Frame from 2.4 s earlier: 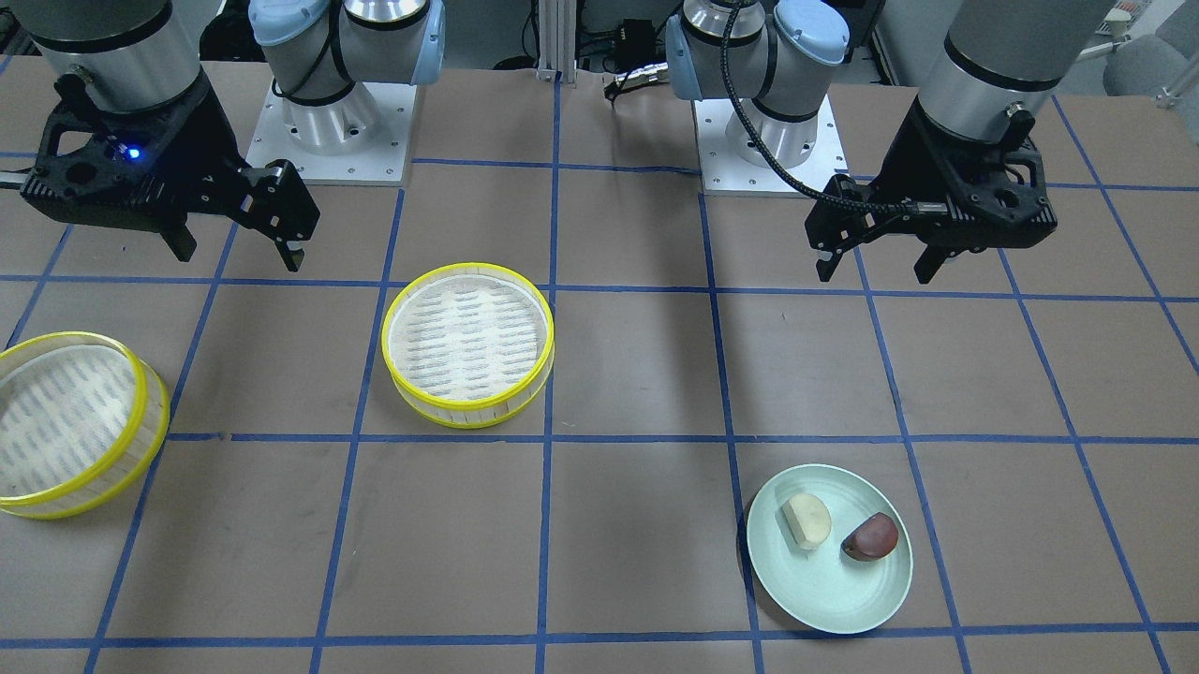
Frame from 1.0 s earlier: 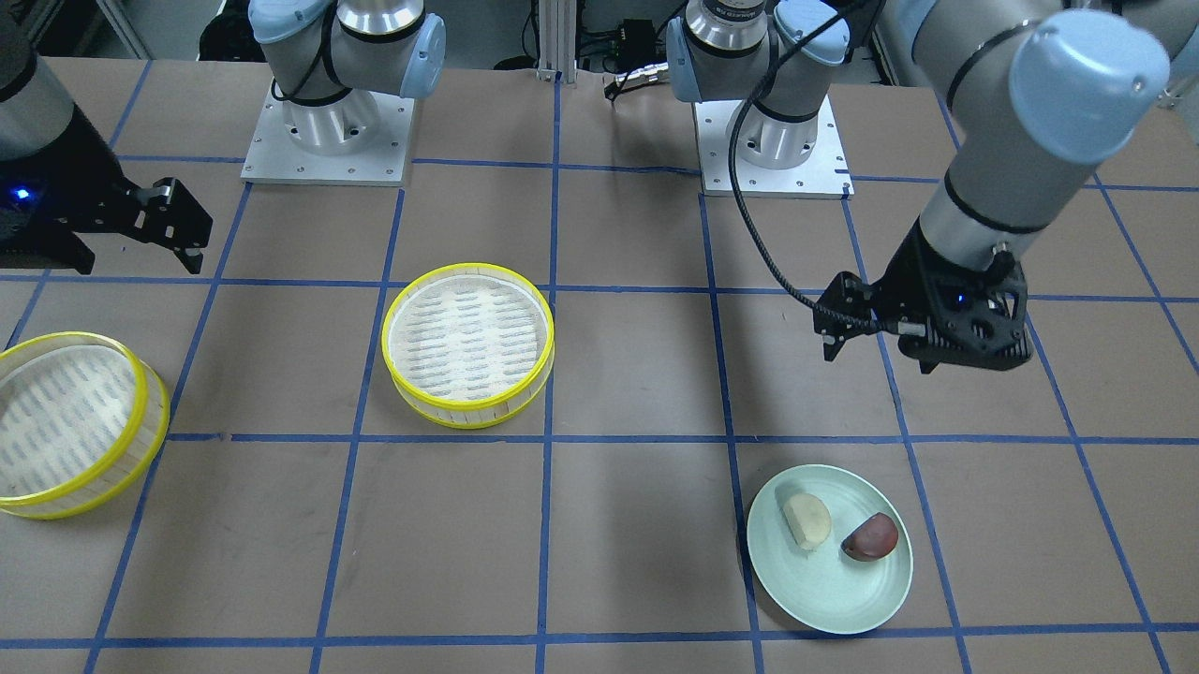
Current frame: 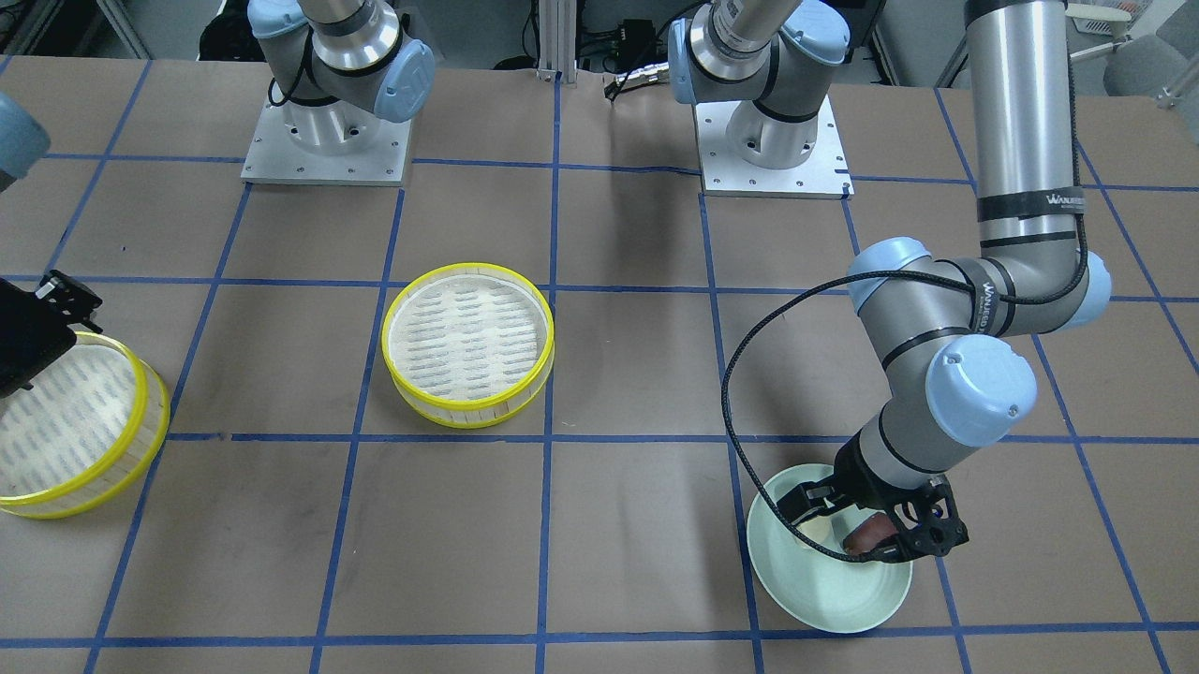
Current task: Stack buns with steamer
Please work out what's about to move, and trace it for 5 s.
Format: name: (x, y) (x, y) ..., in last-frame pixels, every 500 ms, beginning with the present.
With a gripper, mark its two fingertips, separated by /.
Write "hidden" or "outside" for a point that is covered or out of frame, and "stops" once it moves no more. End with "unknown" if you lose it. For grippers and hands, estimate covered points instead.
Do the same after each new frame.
white bun: (807, 520) (809, 526) (802, 520) (791, 506) hidden hidden hidden hidden hidden (452, 335) hidden
yellow-rimmed steamer tray: (71, 425) (71, 425) (71, 424) (71, 422) (89, 404) (115, 378) (142, 353) (217, 341) (286, 328) (354, 319) (426, 315)
robot's left gripper: (858, 500)/(796, 519) (836, 509)/(780, 526) (817, 521)/(800, 527) (801, 511)/(792, 514) (651, 448)/(645, 450) (534, 373)/(527, 374) (520, 339)/(514, 339) (541, 327)/(506, 331) (549, 318)/(482, 325) (611, 349)/(539, 353) (793, 419)/(716, 413)
robot's right gripper: (97, 328)/(31, 377) (50, 364)/outside (3, 390)/outside outside outside outside (37, 364)/(29, 366) (123, 341)/(116, 342) (213, 317)/(206, 317) (257, 310)/(250, 309) (344, 294)/(337, 293)

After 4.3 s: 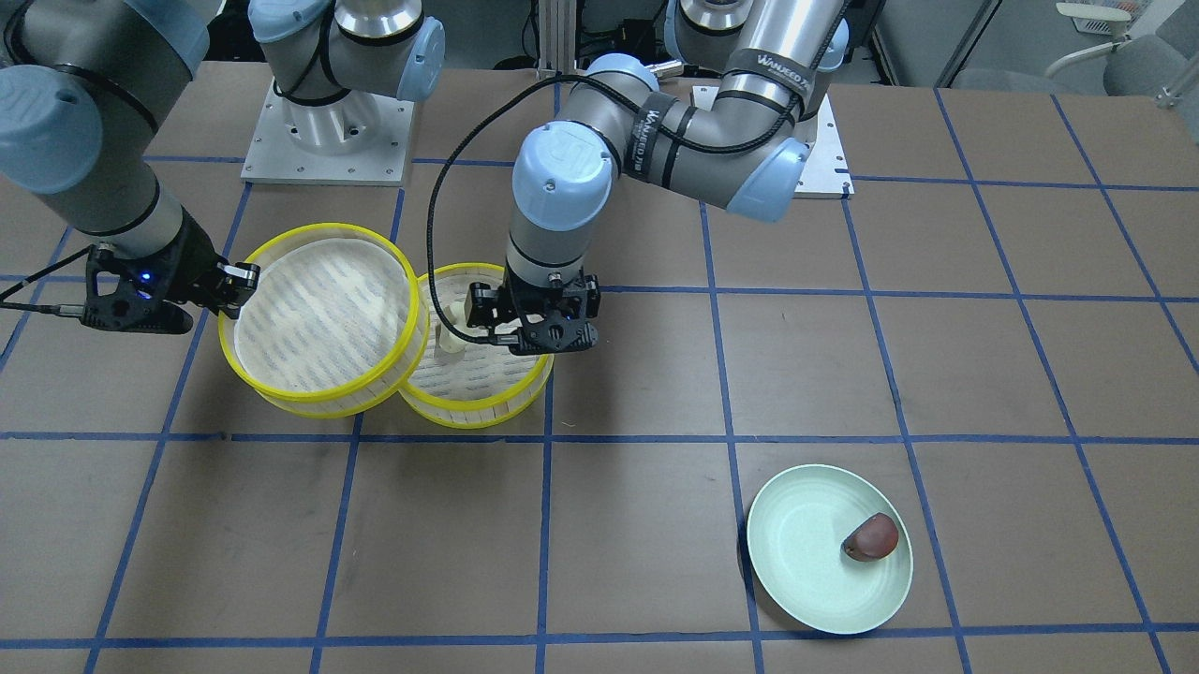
brown bun: (869, 537) (869, 537) hidden hidden hidden hidden hidden (856, 548) (741, 489) (592, 379) (521, 325)
yellow-rimmed steamer tray: (324, 320) (397, 316) (434, 316) (448, 318) (461, 320) stops
robot's left gripper: (563, 327)/(495, 333) (719, 392)/(643, 392) (874, 471)/(794, 457) (918, 550)/(840, 521) (907, 567)/(835, 534) (901, 564)/(836, 533) (878, 560)/(857, 550) (861, 558)/(847, 555) (745, 493)/(735, 492) (574, 371)/(564, 371) (521, 312)/(512, 313)
robot's right gripper: (236, 312)/(229, 311) (306, 301)/(299, 300) (382, 293)/(376, 291) (389, 296)/(383, 295) (384, 297)/(378, 295) (385, 296)/(378, 294) (385, 287)/(379, 286) (405, 287)/(351, 273) (393, 282)/(312, 263) (364, 239)/(267, 225) (238, 236)/(133, 230)

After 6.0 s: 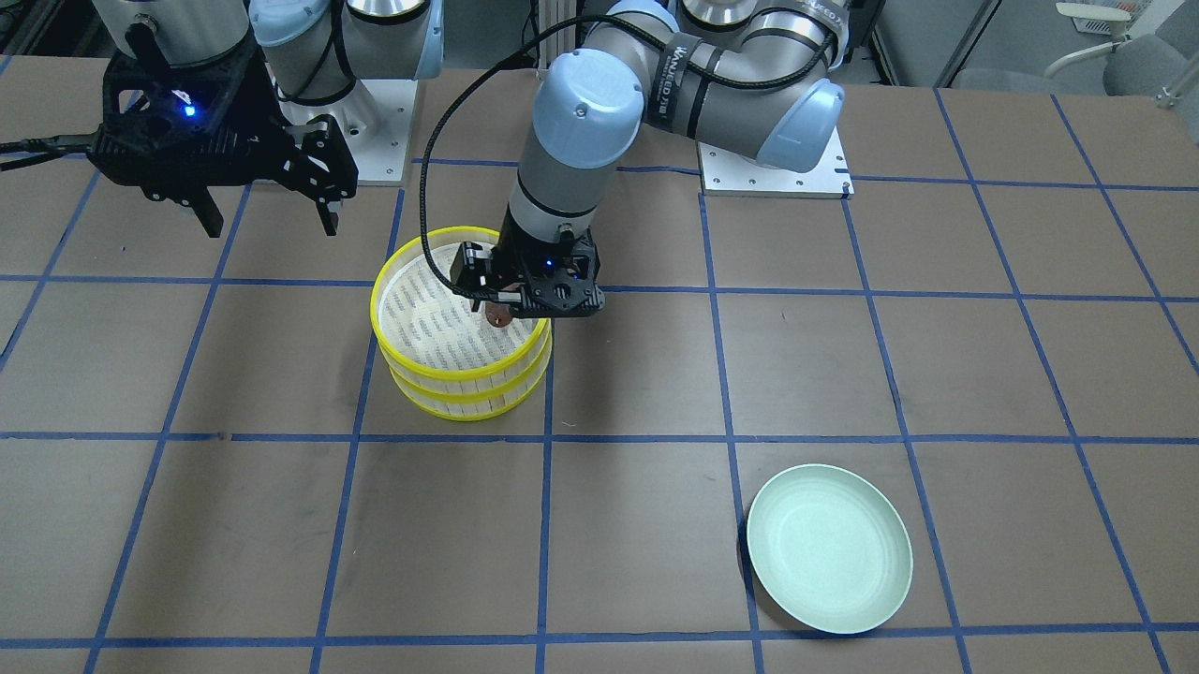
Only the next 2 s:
robot's left gripper: (554, 304)/(481, 307) (689, 342)/(610, 340) (870, 325)/(780, 321) (919, 266)/(825, 265) (920, 255)/(827, 255)
robot's right gripper: (330, 230)/(225, 232) (329, 228)/(226, 223) (304, 241)/(200, 232) (276, 245)/(174, 233) (317, 243)/(215, 237)

